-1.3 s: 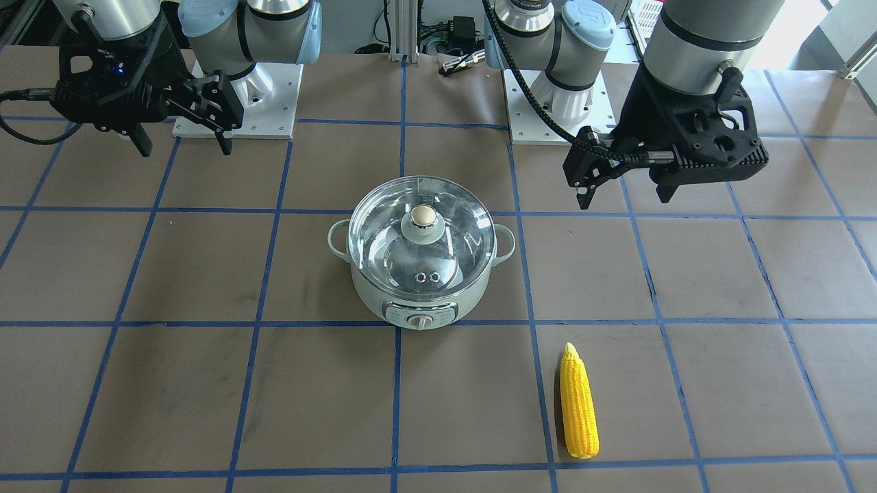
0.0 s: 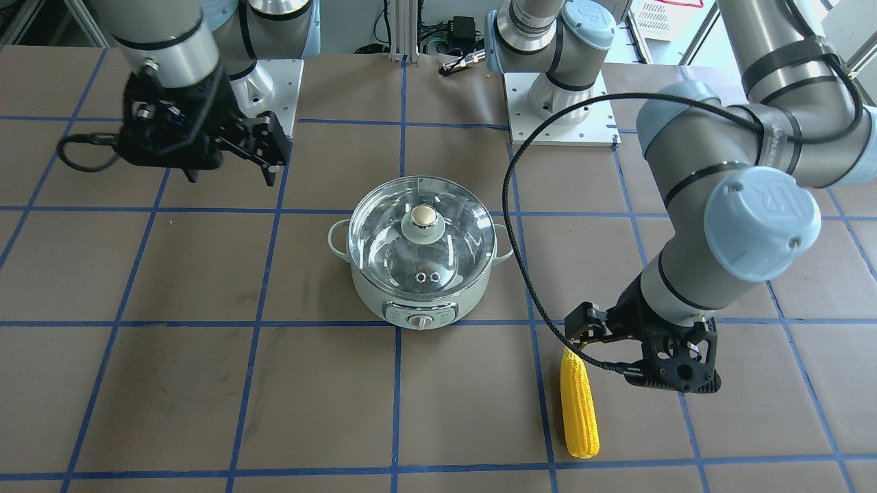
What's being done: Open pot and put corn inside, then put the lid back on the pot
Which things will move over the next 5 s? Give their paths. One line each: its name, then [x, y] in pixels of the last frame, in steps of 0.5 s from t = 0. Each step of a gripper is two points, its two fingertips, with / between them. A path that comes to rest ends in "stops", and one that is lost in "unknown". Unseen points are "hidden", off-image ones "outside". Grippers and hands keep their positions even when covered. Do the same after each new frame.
glass pot lid: [422, 234] [422, 234] [422, 234] [422, 234] [422, 234] [422, 234] [422, 234] [422, 234] [411, 232] [395, 228] [346, 214]
yellow corn cob: [578, 401] [578, 401] [578, 401] [580, 391] [585, 360] [590, 328] [591, 296] [586, 266] [576, 250] [565, 240] [531, 229]
robot's left gripper: [643, 355]/[581, 350] [623, 388]/[570, 389] [606, 387]/[560, 391] [598, 388]/[574, 391] [615, 377]/[596, 380] [614, 330]/[594, 332] [597, 284]/[577, 285] [592, 249]/[571, 248] [580, 227]/[561, 228] [576, 226]/[557, 226] [547, 221]/[528, 221]
robot's right gripper: [282, 191]/[211, 186] [410, 227]/[349, 220] [439, 226]/[383, 219] [442, 223]/[391, 218] [439, 224]/[403, 221] [442, 225]/[406, 222] [440, 228]/[403, 225] [438, 229]/[404, 226] [436, 227]/[407, 225] [430, 217]/[399, 215] [336, 200]/[301, 198]

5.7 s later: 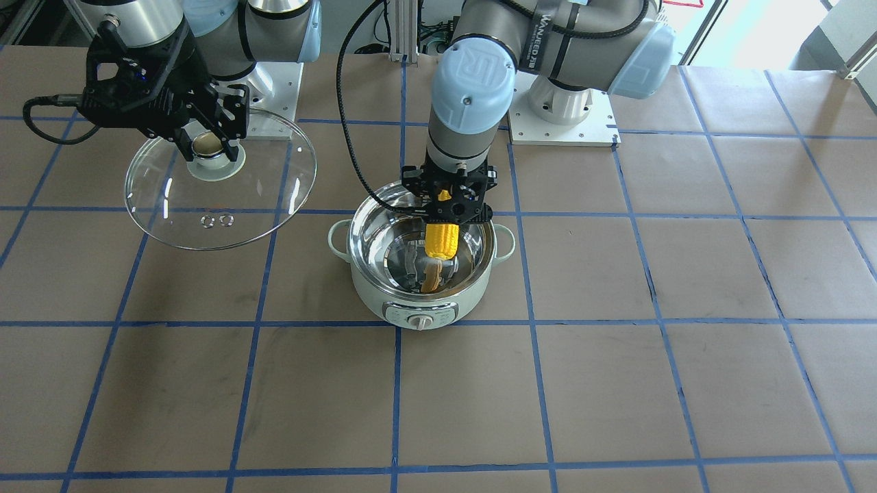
glass pot lid: [221, 178] [221, 176] [221, 175] [229, 179] [254, 195] [320, 213] [412, 232] [422, 234] stops
yellow corn cob: [443, 208] [432, 225] [421, 243] [414, 255] stops
robot's left gripper: [444, 203]/[426, 203] [431, 226]/[412, 227] [437, 233]/[393, 233] [507, 195]/[451, 193] [634, 164]/[574, 168] [645, 158]/[585, 167] [639, 156]/[579, 161] [638, 156]/[577, 160] [642, 165]/[580, 169] stops
robot's right gripper: [232, 156]/[193, 156] [232, 155]/[193, 154] [232, 154]/[194, 154] [234, 156]/[196, 155] [301, 189]/[263, 186] [415, 217]/[383, 211] [439, 225]/[410, 219] stops

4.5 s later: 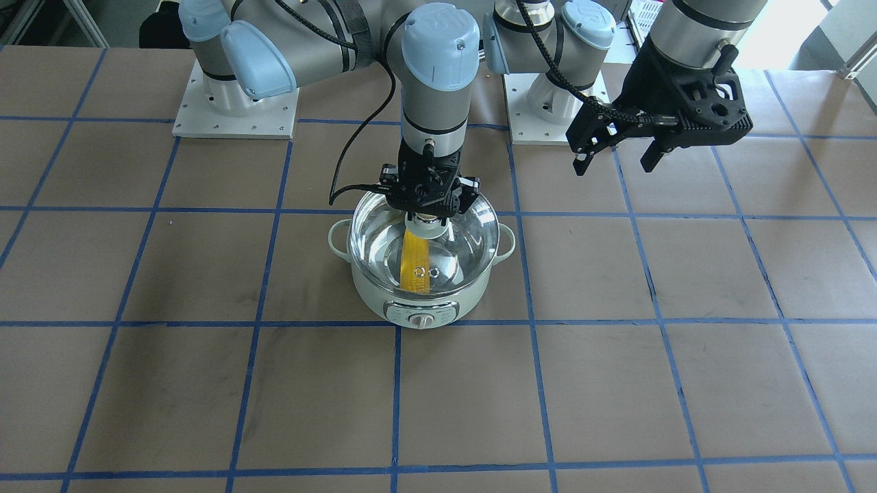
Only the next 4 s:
robot's left gripper: [642, 166]/[580, 170] [643, 167]/[581, 171] [641, 169]/[579, 173] [641, 170]/[580, 175] [642, 175]/[580, 179] [642, 187]/[580, 191] stops
robot's right gripper: [440, 224]/[411, 219] [440, 225]/[411, 220] [438, 226]/[410, 221] [438, 226]/[409, 221] [438, 226]/[408, 221] [440, 227]/[405, 221] [447, 223]/[399, 216] [383, 202]/[317, 198] [263, 177]/[190, 177]

